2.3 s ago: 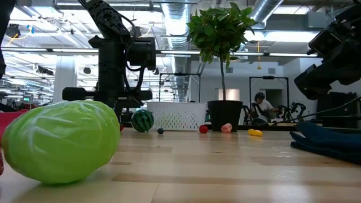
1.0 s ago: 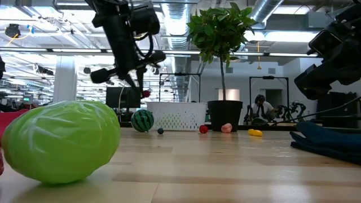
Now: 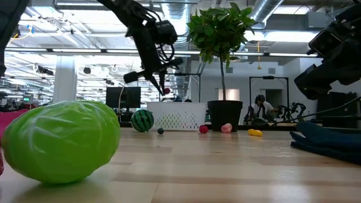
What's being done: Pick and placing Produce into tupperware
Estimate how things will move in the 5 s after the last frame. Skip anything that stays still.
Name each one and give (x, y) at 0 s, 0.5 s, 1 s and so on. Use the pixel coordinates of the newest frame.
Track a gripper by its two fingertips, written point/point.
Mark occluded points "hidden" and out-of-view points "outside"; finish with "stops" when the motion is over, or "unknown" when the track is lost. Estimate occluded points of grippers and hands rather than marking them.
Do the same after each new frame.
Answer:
robot's left gripper: (163, 96)/(163, 96) (164, 99)/(165, 99) (158, 101)/(167, 99) (162, 99)/(163, 99) (161, 80)/(161, 80) (177, 73)/(177, 73) (182, 70)/(182, 70) (149, 43)/(149, 43) (101, 40)/(101, 39) (53, 42)/(53, 42) outside

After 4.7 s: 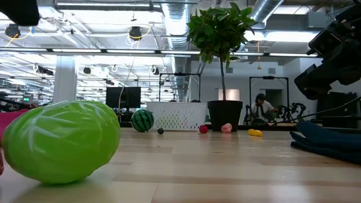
red toy strawberry: (0, 162) (0, 162) (0, 162) (0, 162) (0, 162) (0, 162) (0, 162) (0, 162) (0, 162) (0, 155) (1, 117)
robot's left gripper: (31, 28)/(31, 27) outside outside outside outside outside outside outside outside outside outside

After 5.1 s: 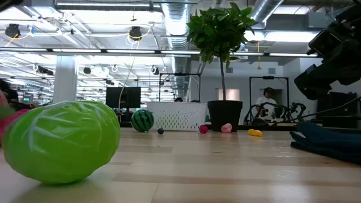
red toy strawberry: (1, 110) (61, 45) (122, 39) (152, 50) (160, 75) (162, 92) hidden hidden hidden hidden hidden
robot's left gripper: outside (60, 67)/(60, 67) (118, 45)/(118, 45) (149, 57)/(149, 57) (161, 73)/(161, 73) (164, 92)/(165, 91) (162, 97)/(168, 94) (161, 96)/(166, 93) (158, 94)/(162, 91) (154, 65)/(154, 65) (153, 53)/(153, 53)

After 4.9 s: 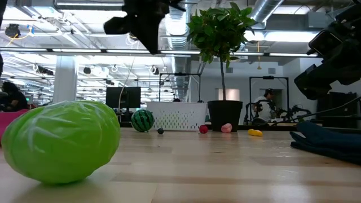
robot's left gripper: (155, 55)/(155, 55) (153, 73)/(153, 73) (133, 94)/(141, 90) (118, 109)/(140, 101) (123, 112)/(150, 106) (126, 113)/(152, 109) (129, 114)/(154, 110) (130, 121)/(155, 117) (130, 121)/(155, 118) (131, 123)/(156, 119) (134, 123)/(155, 119)

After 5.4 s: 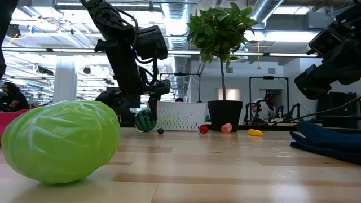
striped green toy watermelon: (146, 121) (146, 120) (148, 113) (154, 95) (158, 86) (161, 88) (161, 91) hidden hidden hidden hidden
robot's left gripper: (135, 123)/(155, 119) (136, 124)/(155, 120) (139, 118)/(158, 114) (143, 98)/(162, 95) (149, 83)/(166, 81) (153, 89)/(169, 85) (153, 93)/(168, 89) (153, 94)/(170, 90) (148, 96)/(168, 91) (151, 79)/(162, 76) (147, 59)/(147, 59)

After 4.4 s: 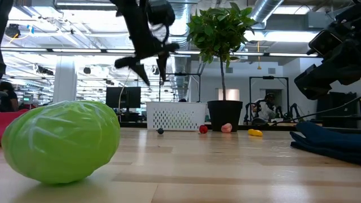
robot's left gripper: (150, 86)/(164, 82) (149, 63)/(149, 63) (136, 62)/(136, 62) (139, 69)/(140, 68) (147, 44)/(147, 43) (148, 39)/(148, 38) (147, 47)/(147, 46) (151, 42)/(151, 40) (158, 26)/(159, 24) (159, 33)/(159, 32) (159, 38)/(159, 37)
robot's right gripper: (313, 75)/(298, 85) (313, 75)/(298, 85) (313, 75)/(298, 85) (313, 75)/(298, 85) (313, 75)/(298, 85) (313, 75)/(298, 85) (306, 68)/(292, 78) (293, 4)/(281, 22) outside/(279, 12) (266, 55)/(268, 65) (262, 85)/(268, 89)

